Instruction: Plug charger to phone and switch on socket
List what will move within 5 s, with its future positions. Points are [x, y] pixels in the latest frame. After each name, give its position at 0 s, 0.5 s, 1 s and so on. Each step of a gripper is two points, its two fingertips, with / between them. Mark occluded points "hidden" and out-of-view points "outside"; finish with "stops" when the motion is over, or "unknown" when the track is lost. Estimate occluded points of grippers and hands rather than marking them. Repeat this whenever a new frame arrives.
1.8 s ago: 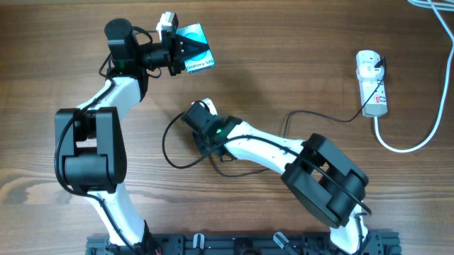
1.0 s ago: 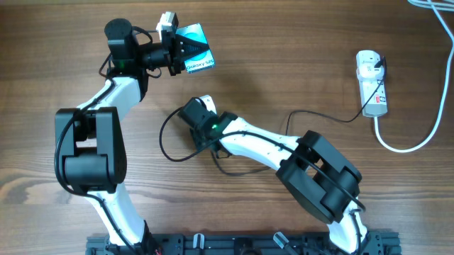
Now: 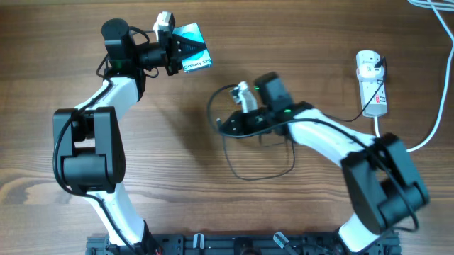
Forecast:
blue-screen smartphone: [192, 47] [226, 59] [233, 63] [239, 67] [245, 70] [250, 72] stops
robot's left gripper: [205, 50]/[205, 48] [240, 64]/[240, 63] [255, 69]/[256, 67] [255, 68]/[256, 66] [258, 75]/[259, 73] [265, 78]/[266, 76] stops
robot's right gripper: [221, 130]/[221, 130] [252, 119]/[252, 119] [262, 125]/[262, 125] [256, 123]/[256, 123] [254, 117]/[254, 117] [254, 114]/[254, 114] [254, 112]/[254, 112] stops

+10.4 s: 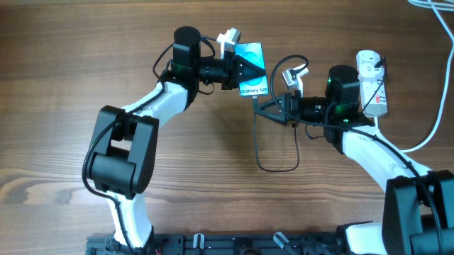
blue-screen smartphone: [251, 69] [251, 69] [251, 69] [251, 68] [252, 68] [253, 69] [253, 69] [255, 71] [259, 77] [256, 78] [241, 78]
robot's left gripper: [265, 75]/[265, 74] [265, 76]/[265, 75] [265, 76]/[265, 74] [265, 74]/[266, 73] [267, 76]/[267, 76] [268, 76]/[268, 76] [268, 76]/[268, 76] [268, 76]/[268, 76] [275, 88]/[276, 88] [274, 89]/[275, 88] [253, 77]/[253, 76]
robot's right gripper: [256, 109]/[256, 109] [255, 109]/[255, 109] [255, 108]/[255, 109] [255, 107]/[255, 107] [254, 109]/[254, 109] [254, 108]/[254, 108] [254, 107]/[254, 107] [254, 106]/[255, 106] [257, 95]/[259, 96] [259, 95]/[262, 96] [270, 97]/[274, 93]

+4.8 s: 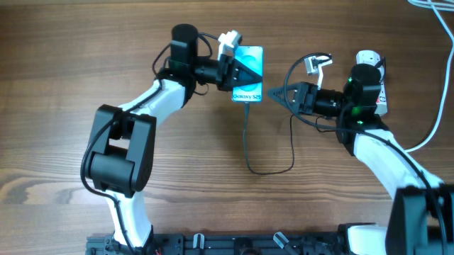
blue-screen smartphone: [248, 74] [231, 84] [220, 95] [217, 96] [216, 100] [216, 103] [213, 104] [204, 105] [207, 105] stops
robot's left gripper: [261, 81]/[261, 80] [238, 75]/[239, 73] [228, 100]/[230, 99] [224, 101]/[226, 100] [223, 105]/[225, 104] [221, 108]/[228, 106] [218, 111]/[228, 107] [201, 112]/[216, 108] [197, 111]/[214, 106] [194, 114]/[212, 109] [189, 116]/[212, 110]
robot's right gripper: [268, 93]/[272, 92] [270, 105]/[281, 106] [271, 106]/[285, 105] [271, 107]/[286, 108] [271, 108]/[286, 108] [271, 108]/[286, 109] [271, 108]/[286, 109] [271, 108]/[286, 109] [271, 108]/[286, 109] [274, 107]/[291, 110] [289, 101]/[314, 109]

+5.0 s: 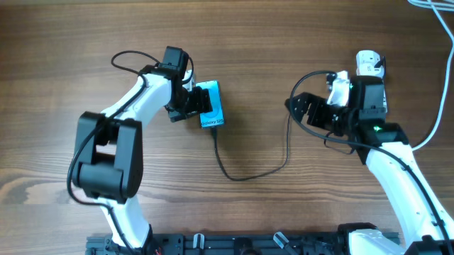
robot's left gripper: [189, 116]/[212, 110] [190, 109]/[219, 100] stops
robot's right gripper: [289, 101]/[314, 109] [378, 81]/[380, 82] [399, 87]/[399, 88] [394, 79]/[394, 80] [386, 82]/[386, 82] [384, 81]/[384, 81] [382, 82]/[382, 83] [385, 78]/[385, 78] [383, 79]/[383, 79] [380, 79]/[380, 79] [378, 81]/[378, 81]

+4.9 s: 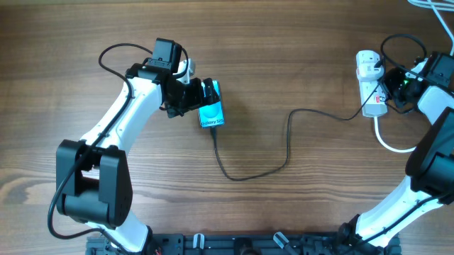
robot's left gripper: [190, 109]/[219, 100] [190, 109]/[219, 100] [190, 109]/[219, 100] [190, 107]/[219, 98] [190, 110]/[219, 101] [184, 103]/[215, 98] [167, 100]/[203, 101] [160, 118]/[197, 119] [154, 144]/[190, 152] [154, 143]/[190, 152] [154, 157]/[189, 164]
robot's right gripper: [378, 81]/[378, 81] [372, 88]/[372, 88] [439, 61]/[440, 61] [360, 88]/[361, 88] [302, 124]/[320, 116] [306, 118]/[342, 113] [299, 106]/[332, 110] [294, 109]/[325, 119] [315, 136]/[352, 132] [318, 139]/[352, 139] [318, 138]/[352, 140]

